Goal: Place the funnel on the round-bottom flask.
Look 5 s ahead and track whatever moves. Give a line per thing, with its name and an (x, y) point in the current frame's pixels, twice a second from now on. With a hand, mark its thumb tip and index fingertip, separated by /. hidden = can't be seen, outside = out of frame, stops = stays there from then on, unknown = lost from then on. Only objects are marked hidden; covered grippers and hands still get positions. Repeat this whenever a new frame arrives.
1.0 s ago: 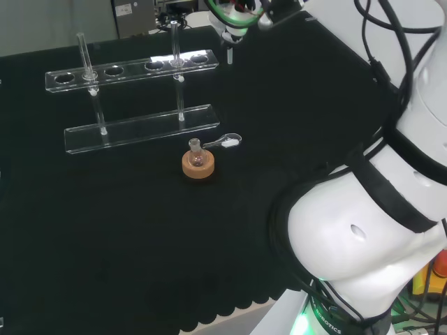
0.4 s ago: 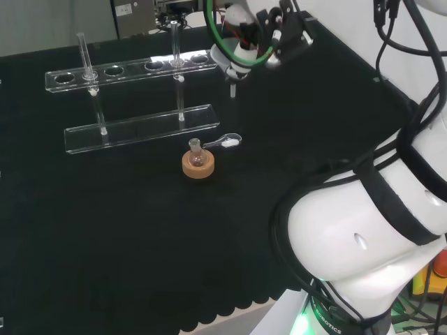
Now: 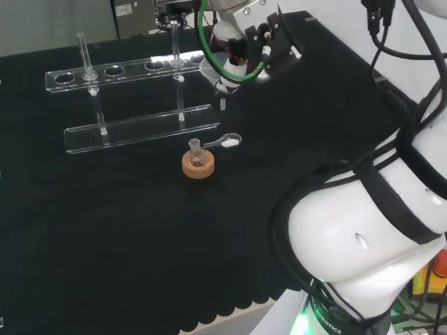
translucent plastic funnel: (221, 78) (210, 91) (200, 97) (193, 109) (189, 110) (186, 112) (189, 112) (192, 112) (191, 113) stops
black and white robot hand: (219, 94)/(226, 87) (210, 105)/(217, 99) (200, 112)/(207, 106) (193, 124)/(200, 118) (189, 125)/(197, 119) (186, 127)/(194, 121) (189, 127)/(197, 121) stops

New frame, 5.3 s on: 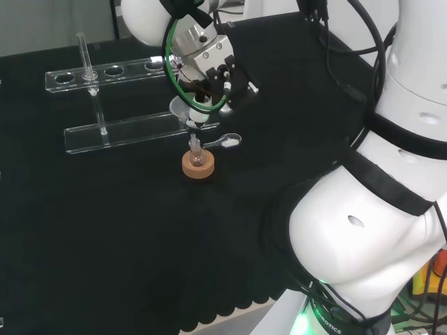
translucent plastic funnel: (190, 117) (191, 117) (193, 118) (196, 119) (197, 121) (196, 125) stops
black and white robot hand: (190, 131)/(198, 124) (191, 131)/(198, 125) (193, 132)/(201, 126) (195, 132)/(203, 127) (196, 133)/(204, 128) (195, 137)/(203, 131) (195, 139)/(203, 133) (191, 135)/(207, 129) (187, 131)/(210, 121) (187, 124)/(217, 112) (196, 105)/(229, 94)

